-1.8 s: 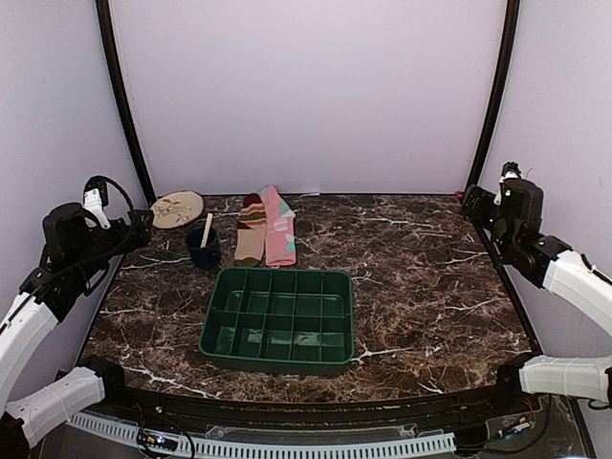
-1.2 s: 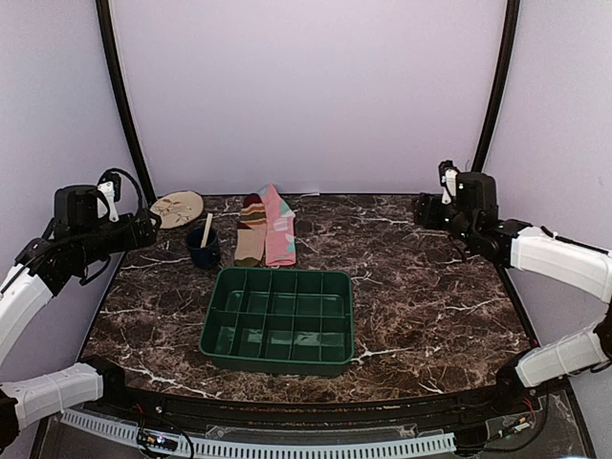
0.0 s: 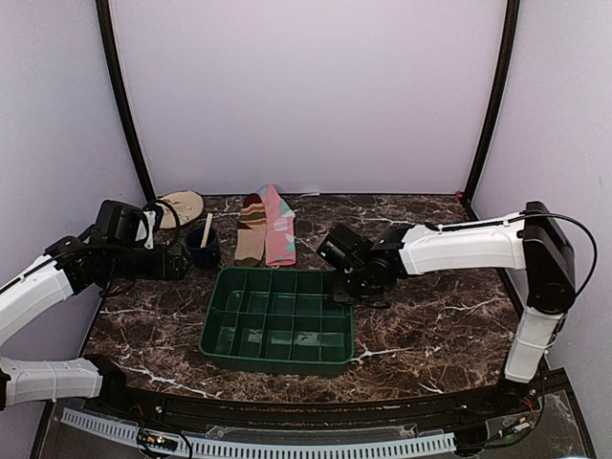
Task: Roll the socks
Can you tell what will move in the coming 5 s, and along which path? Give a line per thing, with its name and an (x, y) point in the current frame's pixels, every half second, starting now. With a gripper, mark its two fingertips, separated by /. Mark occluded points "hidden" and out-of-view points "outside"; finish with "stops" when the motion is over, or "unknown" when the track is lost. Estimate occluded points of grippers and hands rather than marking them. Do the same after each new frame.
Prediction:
green divided tray: (278, 319) (311, 289) (343, 259) (372, 233) (371, 231) (374, 224) stops
left gripper: (186, 256)/(185, 277) (185, 257)/(184, 278) (184, 258)/(183, 279) (185, 259)/(183, 281) (194, 265)/(191, 286) (202, 262)/(198, 286) (205, 256)/(200, 282) (201, 256)/(196, 282) (197, 256)/(193, 282) stops
right gripper: (342, 302)/(356, 304) (372, 279)/(385, 284) (402, 257)/(415, 263) (428, 238)/(439, 247) (420, 246)/(430, 252) (392, 223)/(403, 228) (331, 203)/(344, 211) (298, 233)/(312, 242) (275, 258)/(290, 267) (278, 264)/(292, 273) (283, 265)/(292, 273)

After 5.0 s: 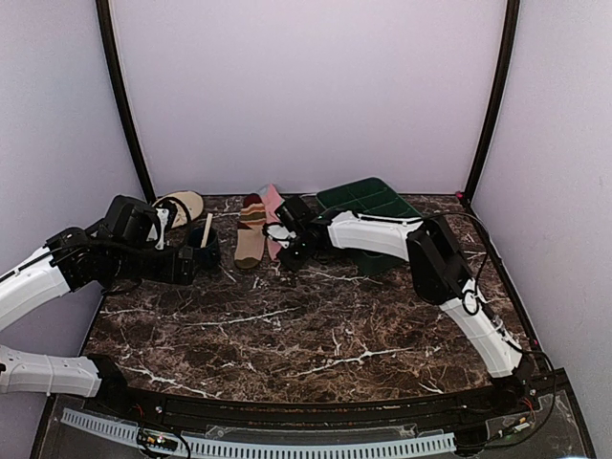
pink patterned sock: (279, 228) (287, 272) (291, 310) (292, 338) (297, 342) (297, 342) (295, 335) (293, 328) (292, 325) (290, 318) (289, 315)
left gripper: (195, 257)/(192, 283) (209, 266)/(204, 290) (245, 278)/(238, 299) (287, 290)/(278, 308) (288, 294)/(279, 312) (280, 299)/(274, 317) (277, 303)/(271, 321) (275, 305)/(269, 324) (272, 306)/(267, 326) (268, 303)/(264, 322) (268, 301)/(264, 319)
right gripper: (282, 263)/(292, 271) (298, 323)/(309, 330) (307, 365)/(319, 373) (312, 391)/(325, 399) (321, 388)/(334, 397) (318, 383)/(332, 392) (312, 358)/(327, 367) (305, 331)/(320, 340) (299, 314)/(313, 323) (293, 302)/(305, 309) (290, 296)/(302, 303)

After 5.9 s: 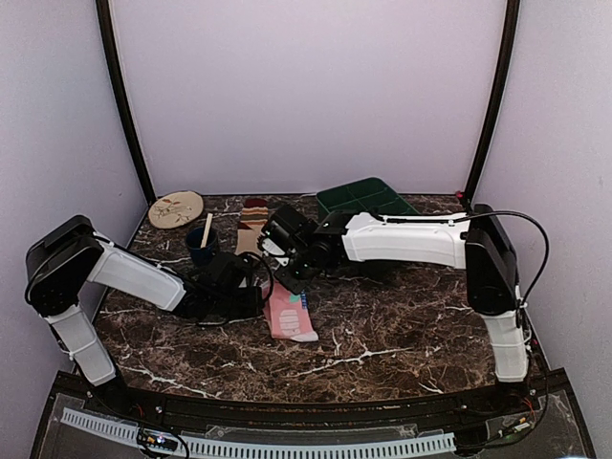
pink patterned sock: (289, 312) (290, 306) (289, 305) (288, 304) (288, 303) (286, 303) (280, 306) (274, 310) (266, 314) (264, 317) (275, 319)
left gripper: (268, 298)/(265, 315) (268, 298)/(265, 315) (268, 298)/(265, 315) (268, 298)/(265, 315) (268, 298)/(265, 315) (266, 299)/(263, 316) (261, 303)/(258, 320) (257, 306)/(254, 324) (243, 310)/(239, 328) (237, 313)/(234, 329) (258, 302)/(256, 319)
right gripper: (286, 288)/(296, 295) (280, 284)/(290, 291) (279, 282)/(289, 289) (281, 278)/(291, 285) (283, 273)/(294, 281) (284, 280)/(296, 289) (286, 308)/(298, 316) (287, 335)/(299, 343) (282, 342)/(295, 352) (279, 348)/(293, 358) (279, 357)/(292, 367)

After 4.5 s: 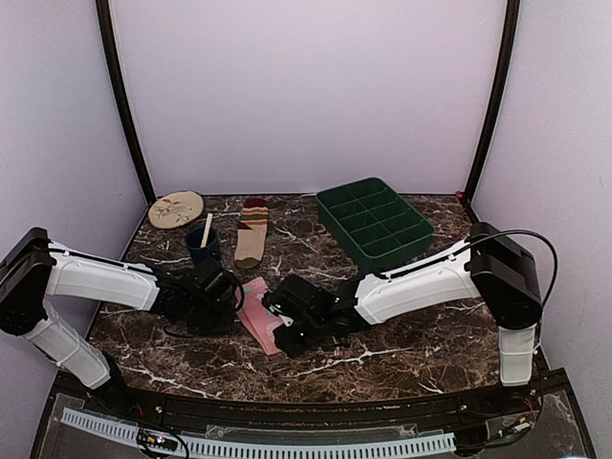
pink patterned sock: (264, 317) (274, 319) (284, 322) stops
left gripper: (236, 314)/(232, 330) (257, 302)/(255, 319) (265, 300)/(262, 318) (266, 298)/(264, 315) (268, 296)/(265, 314) (269, 296)/(265, 314) (264, 297)/(261, 314) (240, 296)/(238, 313) (244, 309)/(230, 331) (240, 319)/(227, 341) (239, 319)/(226, 342)
right gripper: (279, 347)/(293, 358) (278, 358)/(292, 367) (286, 346)/(298, 355) (298, 319)/(308, 328) (307, 295)/(315, 305) (300, 295)/(309, 304) (303, 298)/(311, 307) (307, 318)/(318, 328) (301, 372)/(319, 381) (299, 385)/(320, 392) (298, 379)/(318, 385)

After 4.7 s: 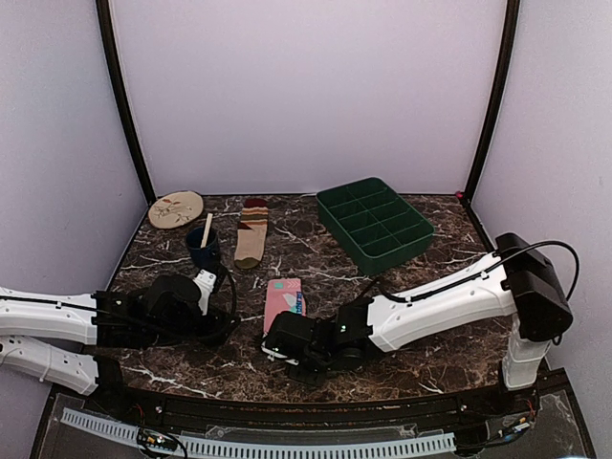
left gripper: (240, 319)/(227, 342) (239, 319)/(226, 342) (238, 317)/(226, 340) (238, 316)/(226, 339) (244, 321)/(229, 344) (256, 336)/(240, 356) (273, 360)/(263, 374) (288, 357)/(278, 370) (296, 355)/(286, 366) (299, 353)/(289, 365) (302, 351)/(292, 364)
right gripper: (298, 380)/(318, 386) (298, 378)/(318, 383) (298, 373)/(318, 378) (298, 367)/(315, 372) (294, 360)/(308, 363) (291, 352)/(302, 353) (294, 349)/(302, 350) (296, 354)/(303, 354) stops

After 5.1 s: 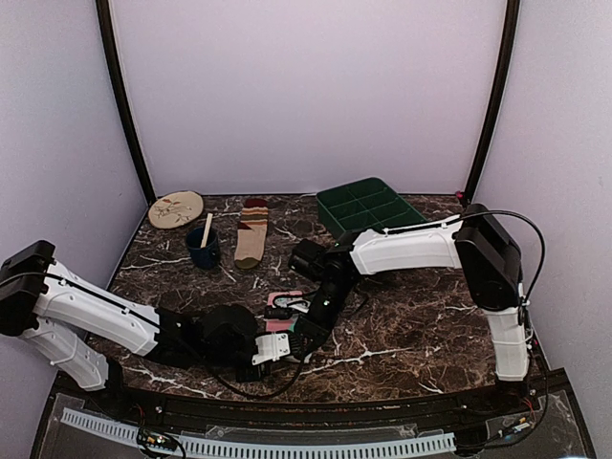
pink patterned sock: (286, 326) (286, 328) (286, 327) (286, 326) (285, 327) (281, 329) (275, 331) (271, 333) stops
left gripper: (303, 350)/(293, 363) (298, 350)/(288, 363) (292, 352)/(282, 362) (286, 356)/(278, 362) (285, 356)/(277, 362) (281, 358)/(274, 363) (274, 359)/(267, 364) (269, 360)/(261, 365) (267, 360)/(258, 365) (264, 353)/(254, 360) (268, 323)/(255, 331)
right gripper: (296, 356)/(304, 356) (299, 344)/(309, 346) (308, 335)/(322, 339) (320, 331)/(339, 336) (318, 348)/(339, 355) (308, 362)/(329, 370) (294, 373)/(316, 380) (291, 376)/(312, 383) (289, 378)/(310, 385) (288, 375)/(308, 381) (284, 368)/(304, 374)

